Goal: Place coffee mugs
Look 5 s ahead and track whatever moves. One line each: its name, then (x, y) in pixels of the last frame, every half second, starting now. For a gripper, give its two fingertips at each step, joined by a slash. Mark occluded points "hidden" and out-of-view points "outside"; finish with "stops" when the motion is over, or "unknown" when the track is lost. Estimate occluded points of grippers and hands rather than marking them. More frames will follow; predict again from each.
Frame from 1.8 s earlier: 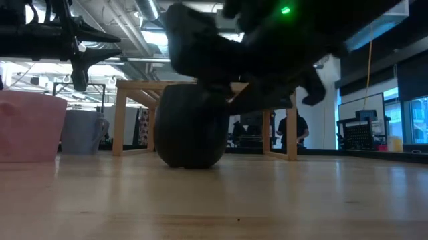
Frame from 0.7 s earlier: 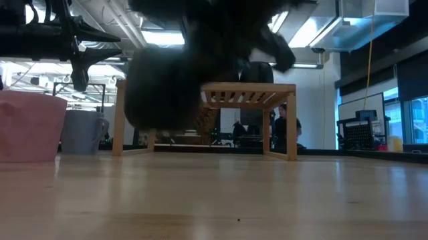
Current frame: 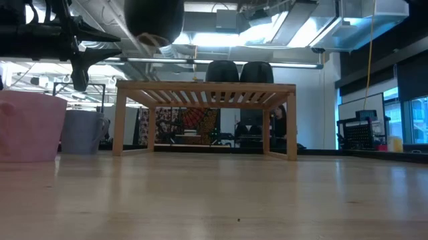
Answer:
black rounded mug: (154, 13) (176, 42) (189, 61) (188, 73) stops
robot's left gripper: (123, 50)/(122, 41) (123, 51)/(122, 42) (123, 51)/(122, 42) (123, 51)/(122, 42) (123, 51)/(122, 42) (123, 51)/(122, 42) (123, 50)/(122, 41) (117, 35)/(114, 24) (75, 33)/(71, 22) (29, 70)/(24, 63) outside
robot's right gripper: outside (182, 36)/(186, 36) (190, 53)/(194, 54) (189, 67)/(192, 68) (189, 69)/(192, 70) (186, 68)/(196, 70) (180, 32)/(196, 37) outside outside outside outside/(144, 19)

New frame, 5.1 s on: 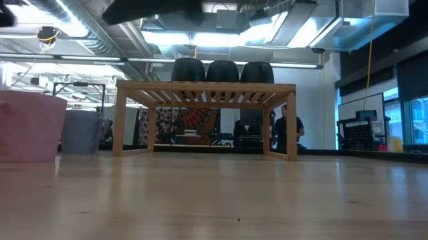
green faceted mug: hidden hidden hidden hidden hidden hidden (130, 33) (161, 37) (213, 42) (265, 47) (263, 54)
robot's right gripper: outside/(107, 18) outside/(49, 11) outside outside outside outside (95, 21)/(99, 23) (206, 20)/(208, 21) (243, 29)/(245, 29) (269, 42)/(271, 42) (273, 60)/(275, 60)

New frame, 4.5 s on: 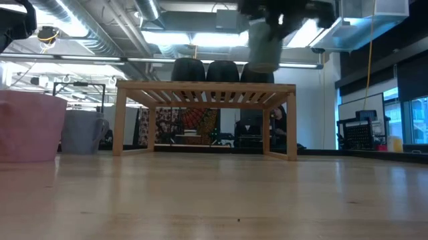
green faceted mug: (265, 47) (263, 54) (261, 61) (259, 68) stops
robot's left gripper: outside outside outside outside outside outside outside outside outside (12, 51)/(7, 43) (24, 96)/(26, 95)
robot's right gripper: (269, 42)/(271, 42) (273, 60)/(275, 60) (263, 65)/(265, 65) (261, 66)/(273, 67) (241, 11)/(261, 19) outside/(150, 3) outside/(87, 33) outside/(21, 46) outside/(4, 96) outside/(52, 51) (6, 40)/(64, 62)

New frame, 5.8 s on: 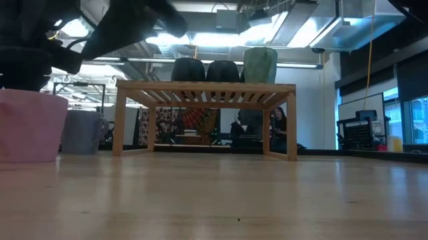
pink faceted mug: (27, 125) (83, 63) (134, 19) (135, 21) (136, 23) (143, 18) (161, 5) (184, 9) (210, 33) (215, 45) (220, 58)
robot's left gripper: (33, 121)/(34, 121) (86, 71)/(86, 71) (128, 32)/(129, 31) (130, 31)/(131, 29) (131, 31)/(132, 29) (125, 25)/(129, 16) outside outside stops
robot's right gripper: (25, 40)/(82, 58) outside outside (127, 3)/(149, 3) (136, 8)/(139, 7) outside outside outside (204, 14)/(206, 15) (207, 47)/(208, 47) (210, 57)/(212, 57)

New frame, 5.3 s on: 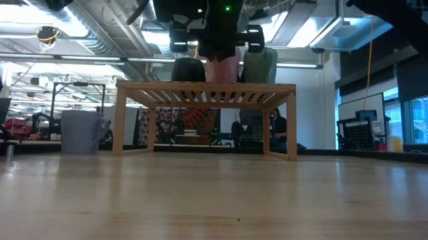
gray-purple faceted mug: (84, 132) (84, 132) (84, 132) (84, 132) (84, 132) (84, 132) (84, 132) (84, 132) (86, 109) (89, 81) (108, 50)
robot's left gripper: outside outside outside (92, 6)/outside (43, 60)/(41, 55) (74, 79)/(75, 78) (80, 104)/(81, 104) (75, 118)/(76, 119) (73, 123)/(73, 123) (68, 98)/(68, 98) (106, 29)/(106, 29)
robot's right gripper: (212, 63)/(214, 63) (209, 70)/(218, 70) (207, 54)/(230, 56) outside outside/(331, 40) (298, 15)/(327, 54) (284, 29)/(315, 58) (286, 31)/(316, 59) (286, 31)/(316, 59) (289, 34)/(318, 60) (298, 54)/(324, 74)

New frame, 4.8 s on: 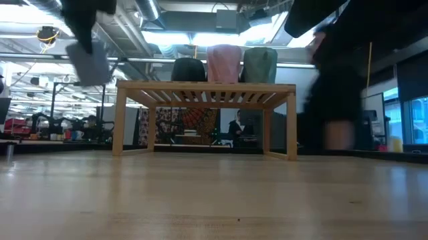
gray-purple faceted mug: (91, 63) (134, 29) (162, 34) (174, 55) (180, 58) (183, 61) (186, 63) stops
robot's left gripper: (92, 56)/(92, 56) (125, 10)/(125, 9) (148, 26)/(148, 26) (159, 50)/(158, 50) (166, 53)/(165, 53) (168, 54)/(165, 54) (177, 52)/(173, 52) (178, 43)/(174, 44) outside outside (99, 11)/(99, 10)
robot's right gripper: (290, 37)/(317, 60) (296, 58)/(323, 76) (293, 56)/(320, 75) (289, 52)/(317, 73) (289, 52)/(317, 73) (289, 52)/(317, 73) (289, 52)/(317, 73) (287, 51)/(315, 72) (285, 37)/(306, 50) (216, 56)/(222, 62) (246, 25)/(246, 28)

